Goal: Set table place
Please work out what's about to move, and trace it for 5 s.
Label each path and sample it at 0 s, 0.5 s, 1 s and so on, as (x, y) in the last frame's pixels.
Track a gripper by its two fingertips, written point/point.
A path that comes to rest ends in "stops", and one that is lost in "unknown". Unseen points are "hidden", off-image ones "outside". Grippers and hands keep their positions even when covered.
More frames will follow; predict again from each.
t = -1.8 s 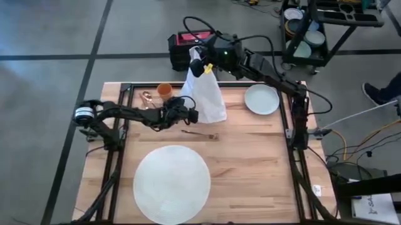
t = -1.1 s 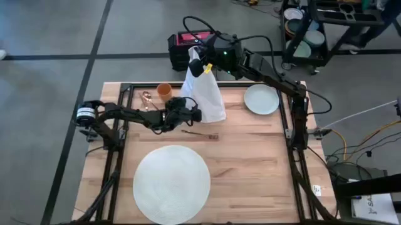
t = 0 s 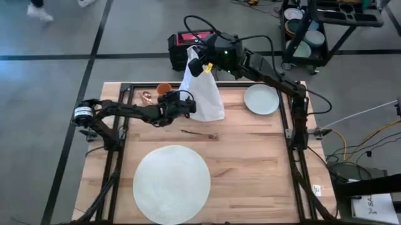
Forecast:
white cloth napkin: (202, 91) (201, 90) (196, 91) (185, 99) (181, 98) (181, 104) (170, 113) (164, 120) (183, 128) (196, 128) (205, 126)
left gripper: (188, 116)/(184, 107) (189, 110)/(187, 108) (172, 102)/(171, 100) (154, 94)/(153, 91) (147, 85)/(146, 83) (148, 87)/(147, 84) (143, 93)/(142, 90) (157, 100)/(155, 97) (187, 107)/(187, 105) (205, 105)/(205, 102) (207, 105)/(207, 102)
right gripper: (194, 49)/(195, 46) (193, 49)/(194, 46) (193, 51)/(194, 49) (204, 65)/(205, 63) (219, 73)/(220, 71) (227, 92)/(229, 87) (231, 105)/(233, 92) (233, 124)/(234, 111) (247, 154)/(250, 141) (240, 170)/(244, 157) (232, 165)/(237, 153)

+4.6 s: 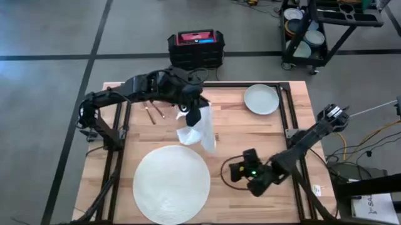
white cloth napkin: (198, 128) (206, 126) (202, 129) (201, 130) (201, 130) (201, 130) (201, 129) (199, 130) (198, 128) (197, 117) (199, 111)
left gripper: (208, 104)/(208, 101) (206, 105)/(206, 103) (203, 107)/(203, 104) (202, 108)/(202, 106) (203, 108)/(203, 105) (204, 107)/(204, 104) (204, 106)/(204, 104) (194, 107)/(194, 104) (179, 105)/(179, 103) (169, 92)/(169, 89) (169, 81)/(169, 78)
right gripper: (238, 173)/(242, 160) (230, 163)/(236, 151) (230, 157)/(239, 147) (223, 147)/(235, 143) (213, 148)/(224, 143) (212, 148)/(220, 142) (211, 146)/(215, 143) (211, 144)/(212, 143) (226, 133)/(227, 131) (237, 115)/(239, 113) (236, 102)/(237, 100)

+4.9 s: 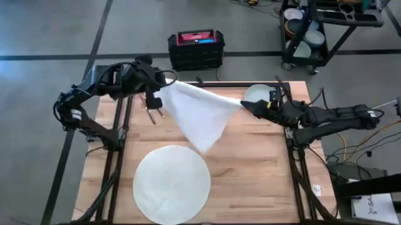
white cloth napkin: (199, 111) (198, 112) (190, 92) (186, 88) (193, 107) (200, 128) (198, 142) (198, 150) (200, 162) (202, 170) (202, 170)
left gripper: (167, 82)/(167, 79) (179, 77)/(179, 74) (167, 55)/(166, 53) (161, 58)/(160, 56) (165, 87)/(164, 84) (169, 128)/(169, 126) (167, 159)/(167, 157) (166, 179)/(165, 175) (165, 183)/(163, 173) (162, 172)/(161, 160) (164, 155)/(163, 142)
right gripper: (240, 103)/(241, 101) (221, 101)/(222, 99) (220, 86)/(221, 84) (221, 94)/(222, 91) (227, 116)/(228, 114) (236, 139)/(237, 136) (239, 150)/(240, 148) (243, 161)/(244, 158) (252, 176)/(250, 168) (249, 162)/(249, 149) (239, 138)/(240, 125)

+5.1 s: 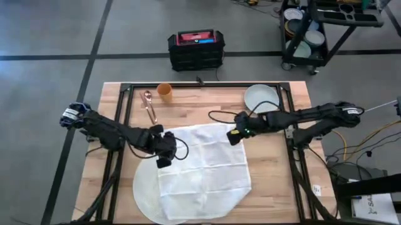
white cloth napkin: (202, 170) (202, 170) (202, 170) (202, 170) (200, 167) (196, 158) stops
round white placemat: (172, 184) (172, 184) (172, 184) (172, 184) (170, 180) (164, 168) (162, 164) stops
left gripper: (165, 152)/(164, 139) (160, 142)/(160, 130) (157, 137)/(159, 128) (157, 134)/(158, 130) (157, 129)/(157, 126) (155, 117)/(156, 115) (156, 117)/(159, 109) (151, 115)/(154, 103) (144, 122)/(149, 111) (144, 126)/(149, 115) (145, 126)/(150, 115)
right gripper: (237, 133)/(238, 121) (236, 132)/(237, 120) (236, 128)/(237, 121) (237, 125)/(237, 122) (237, 123)/(237, 121) (236, 119)/(237, 116) (236, 121)/(237, 113) (253, 155)/(252, 142) (242, 182)/(248, 171) (235, 189)/(242, 178) (234, 186)/(241, 175)

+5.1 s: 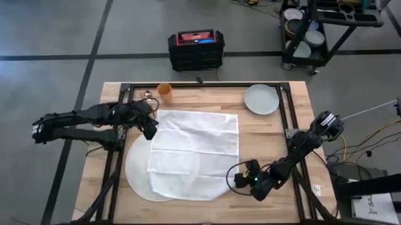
left gripper: (145, 126)/(150, 115) (145, 126)/(150, 115) (145, 126)/(150, 115) (144, 144)/(146, 133) (143, 163)/(143, 150) (142, 181)/(139, 168) (154, 196)/(147, 184) (156, 203)/(148, 192) (155, 208)/(147, 197) (162, 201)/(154, 190) (159, 202)/(151, 191)
right gripper: (234, 185)/(241, 174) (228, 182)/(236, 177) (224, 187)/(226, 186) (231, 188)/(234, 183) (238, 189)/(242, 181) (245, 189)/(251, 178) (246, 191)/(251, 179) (247, 190)/(252, 178) (248, 188)/(254, 175) stops

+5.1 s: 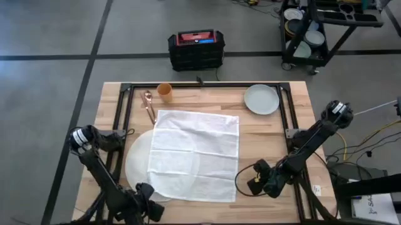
left gripper: (158, 203)/(150, 191) (159, 198)/(150, 187) (161, 192)/(151, 182) (165, 193)/(156, 184) (163, 204)/(155, 196) (157, 206)/(149, 198) (157, 200)/(149, 192) (158, 191)/(152, 185) (152, 186)/(150, 184) (148, 184)/(146, 182) (146, 184)/(144, 181)
right gripper: (249, 187)/(254, 175) (249, 188)/(254, 176) (250, 189)/(254, 176) (250, 190)/(255, 177) (251, 190)/(255, 178) (251, 191)/(255, 178) (251, 191)/(255, 178) (251, 191)/(255, 178) (250, 191)/(254, 178) (246, 193)/(250, 181) (234, 201)/(237, 188)

